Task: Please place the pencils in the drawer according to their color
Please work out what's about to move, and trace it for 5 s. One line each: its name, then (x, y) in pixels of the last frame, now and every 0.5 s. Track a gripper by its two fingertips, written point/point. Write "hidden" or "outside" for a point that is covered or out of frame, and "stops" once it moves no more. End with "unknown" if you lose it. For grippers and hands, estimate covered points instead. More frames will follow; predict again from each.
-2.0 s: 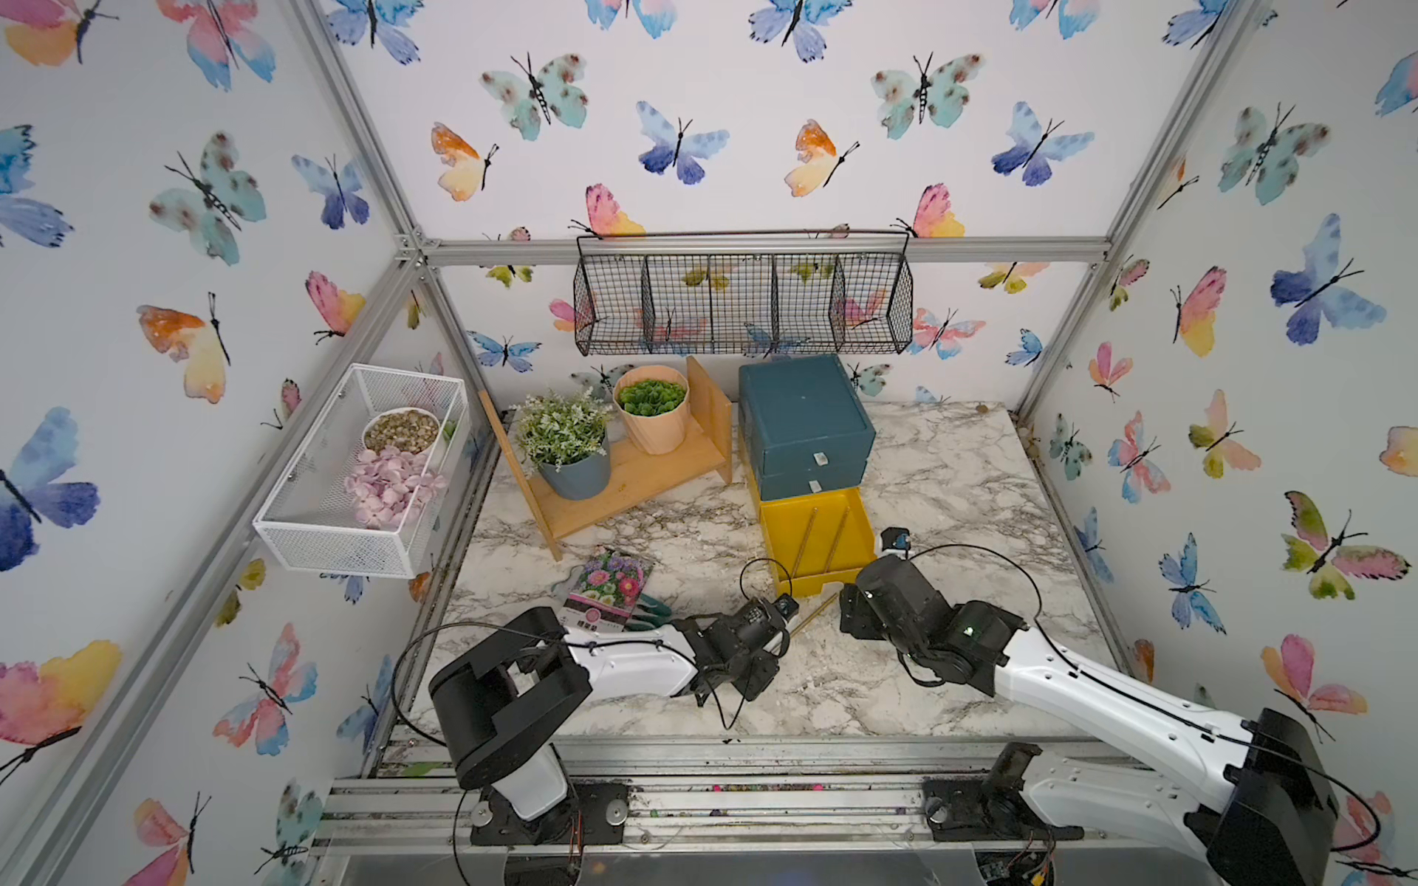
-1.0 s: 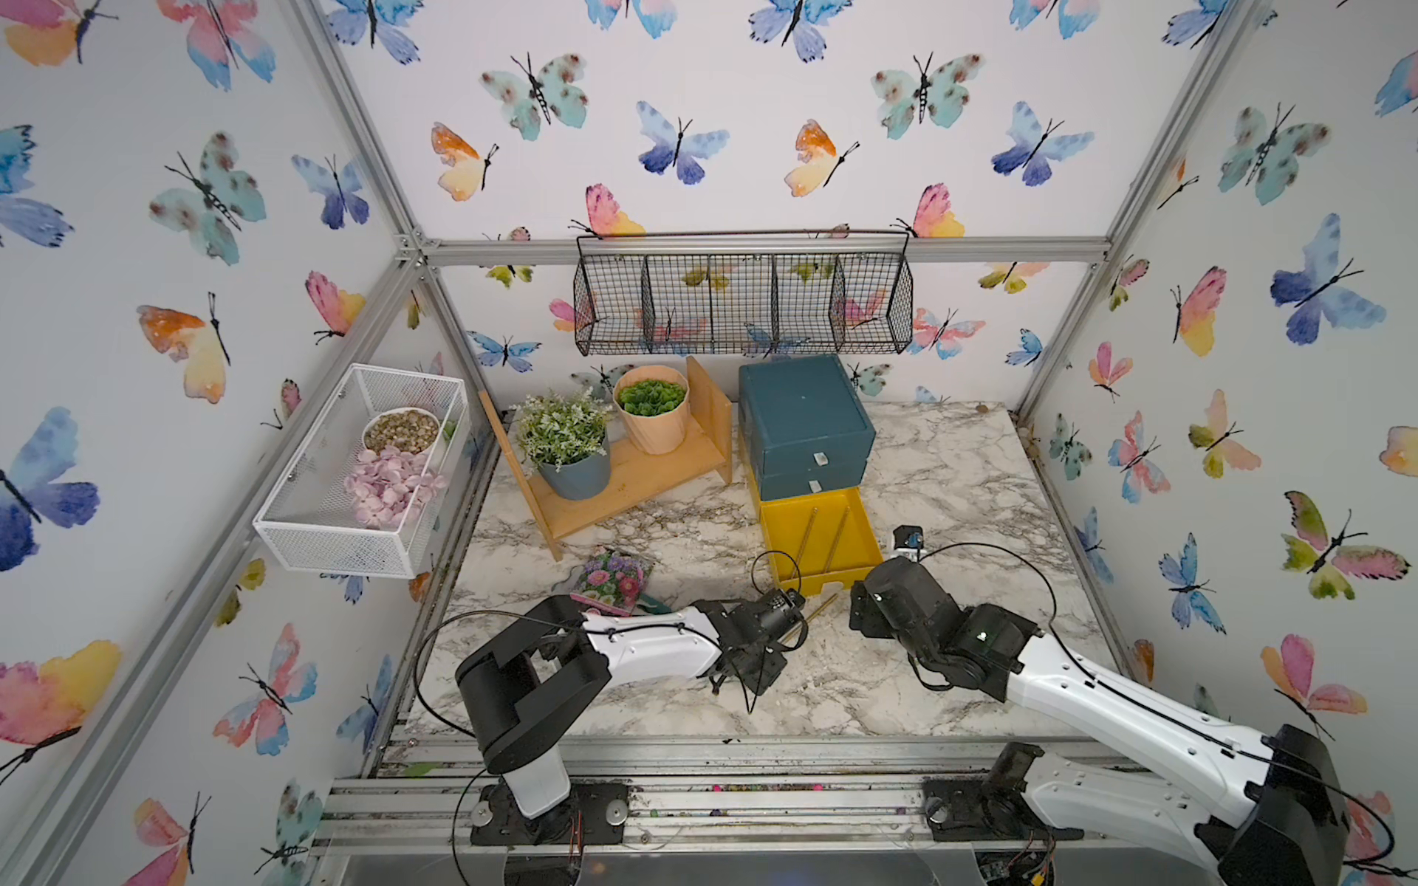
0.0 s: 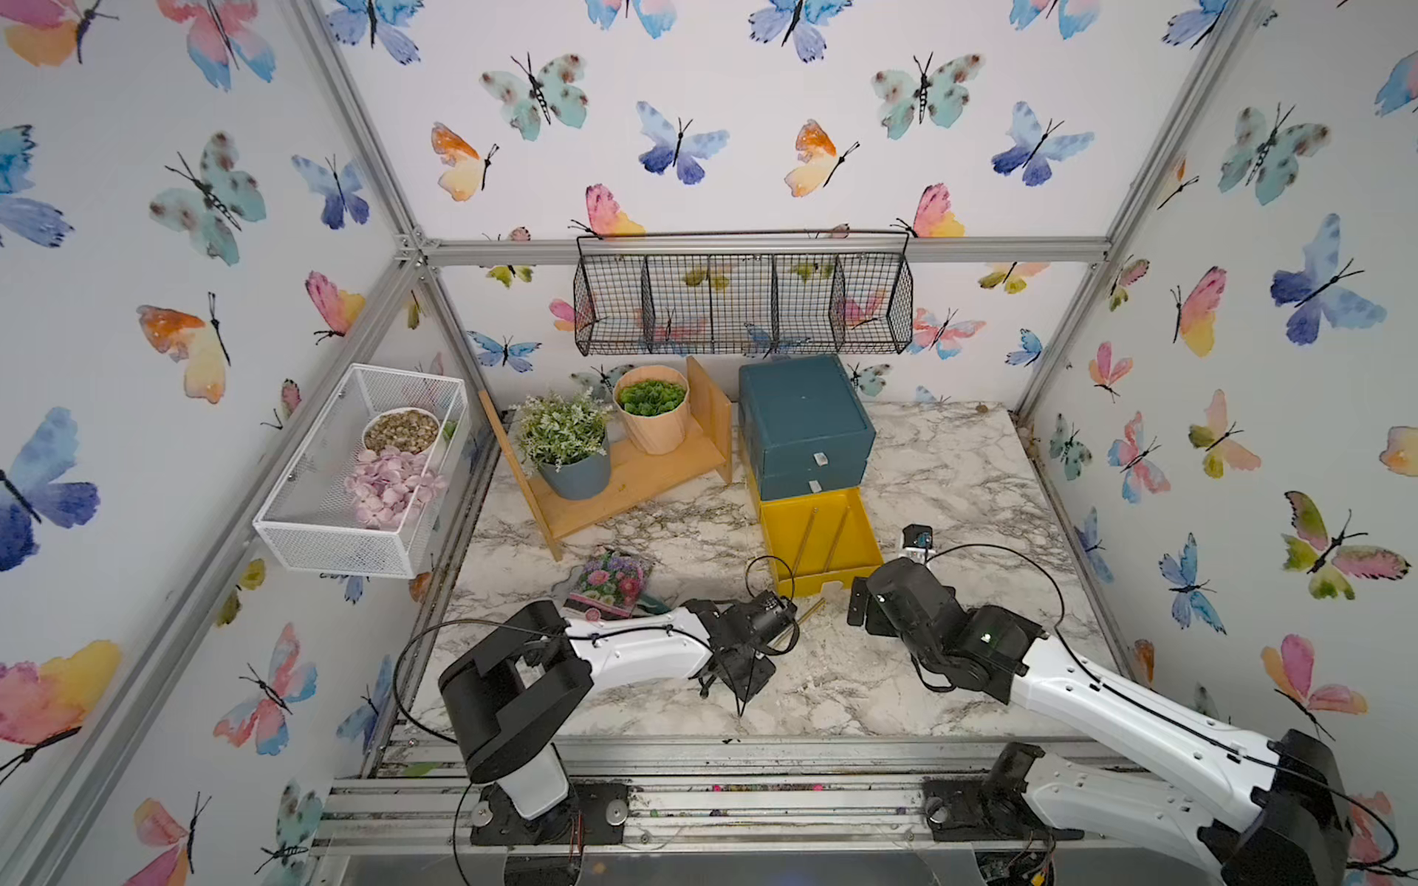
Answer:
left gripper: (753, 662)/(767, 673) (749, 662)/(764, 676) (749, 662)/(764, 676) (752, 664)/(769, 676) (757, 666)/(776, 678) (759, 667)/(779, 678) (758, 670)/(776, 681) (760, 667)/(778, 678) (764, 662)/(781, 673) (777, 649)/(791, 659) (790, 613)/(802, 621)
right gripper: (855, 587)/(851, 622) (860, 583)/(853, 620) (860, 583)/(853, 620) (863, 580)/(856, 617) (870, 575)/(861, 612) (872, 574)/(862, 611) (875, 574)/(864, 611) (881, 570)/(869, 608) (893, 565)/(878, 603) (918, 555)/(899, 595) (923, 548)/(901, 589)

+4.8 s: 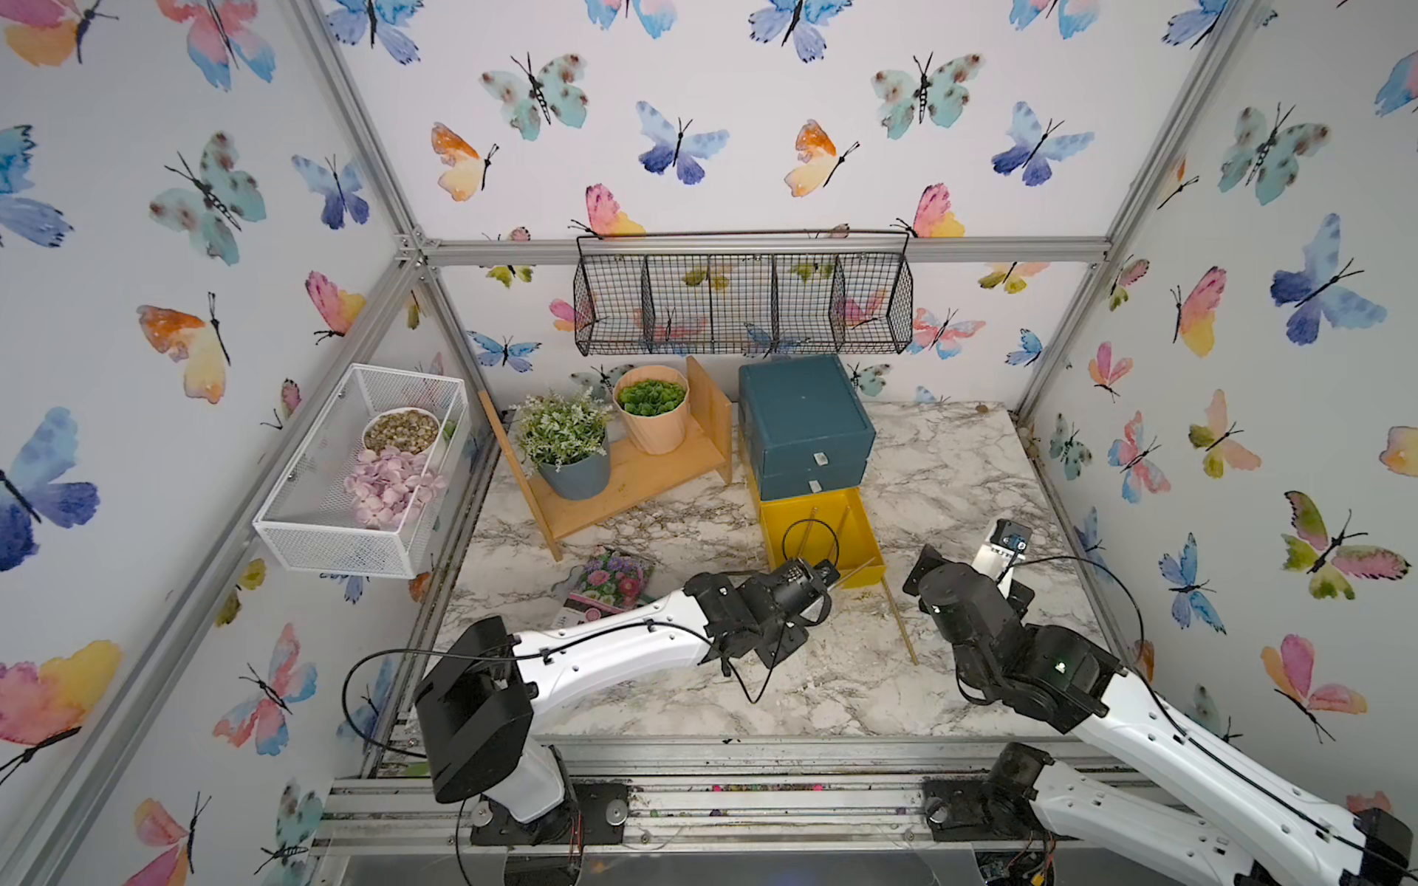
yellow pencil: hidden hidden (806, 569) (810, 559) (813, 547) stops
left gripper: (789, 631)/(800, 640) (793, 586)/(804, 592) (804, 574)/(815, 574) (799, 566)/(813, 567) (788, 561)/(803, 563) (777, 554)/(793, 559) (773, 552)/(789, 556) (772, 550)/(787, 554) (766, 546)/(781, 550) stops
right gripper: (926, 549)/(904, 589) (918, 547)/(898, 589) (917, 538)/(902, 578) (910, 556)/(898, 592) (906, 563)/(895, 598) (901, 571)/(893, 604) (892, 578)/(887, 611) (887, 582)/(884, 615) stops

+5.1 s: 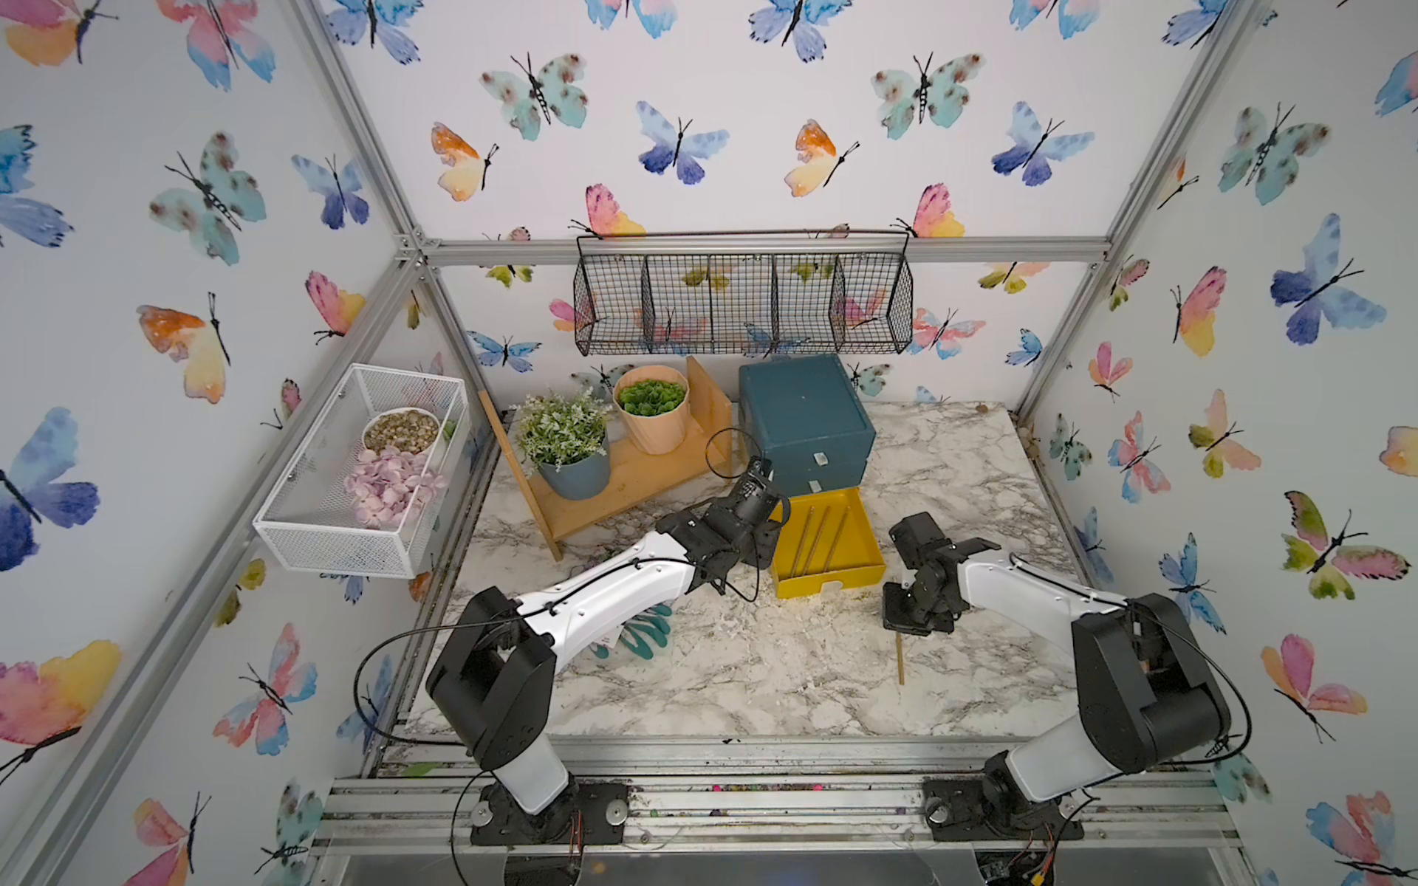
yellow pencil: (900, 638) (900, 636) (898, 634) (898, 633) (901, 637) (905, 654) (864, 654) (848, 655) stops
left gripper: (756, 545)/(771, 549) (756, 545)/(771, 549) (757, 545)/(773, 549) (758, 545)/(774, 550) (762, 549)/(777, 554) (771, 558)/(787, 565) (802, 594)/(819, 602) (803, 608)/(821, 617) (824, 614)/(845, 625) (852, 619)/(876, 633) (869, 624)/(896, 638)
right gripper: (889, 589)/(889, 625) (887, 569)/(887, 602) (892, 554)/(892, 586) (890, 545)/(890, 578) (892, 549)/(891, 581) (911, 568)/(902, 597) (904, 600)/(895, 618) (888, 616)/(879, 630) (936, 577)/(922, 594) (1002, 525)/(982, 548) (1041, 494)/(1017, 521)

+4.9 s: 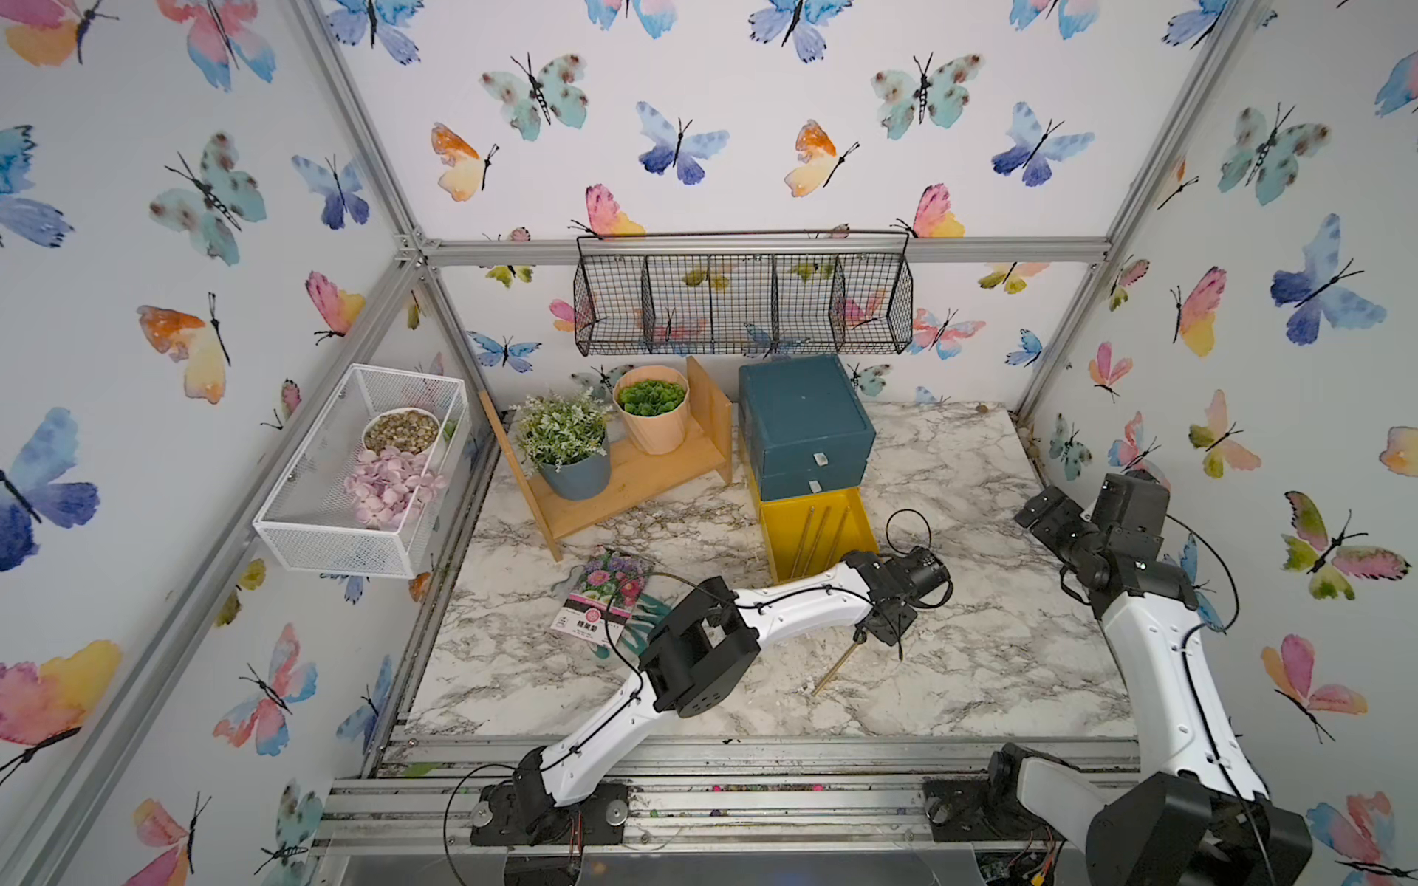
yellow pencil: (844, 656) (844, 656) (844, 656) (844, 656) (842, 658) (842, 658) (842, 658) (833, 653) (798, 651) stops
left gripper: (869, 622)/(895, 638) (871, 627)/(897, 640) (870, 628)/(896, 641) (867, 631)/(894, 644) (873, 629)/(899, 642) (870, 627)/(897, 641) (869, 631)/(895, 644) (869, 631)/(895, 645) (842, 638)/(864, 651) stops

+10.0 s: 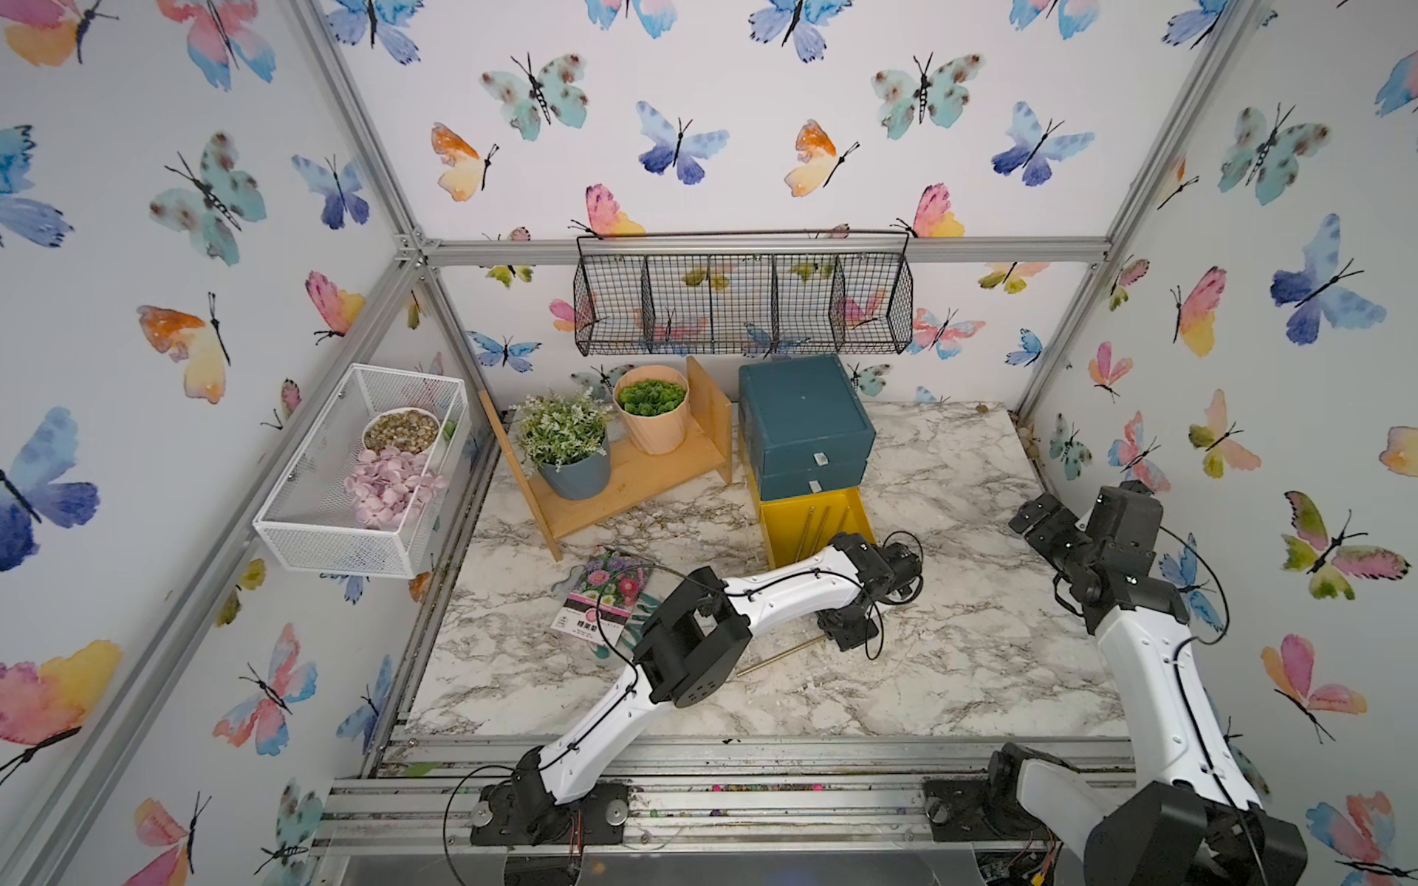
left gripper: (824, 627)/(844, 645) (829, 626)/(849, 644) (822, 621)/(842, 641) (782, 626)/(807, 644) (772, 635)/(798, 653) (764, 643)/(791, 660) (764, 646)/(791, 662) (763, 645)/(791, 661) (783, 642)/(812, 657) (809, 638)/(838, 652) (829, 636)/(857, 649)

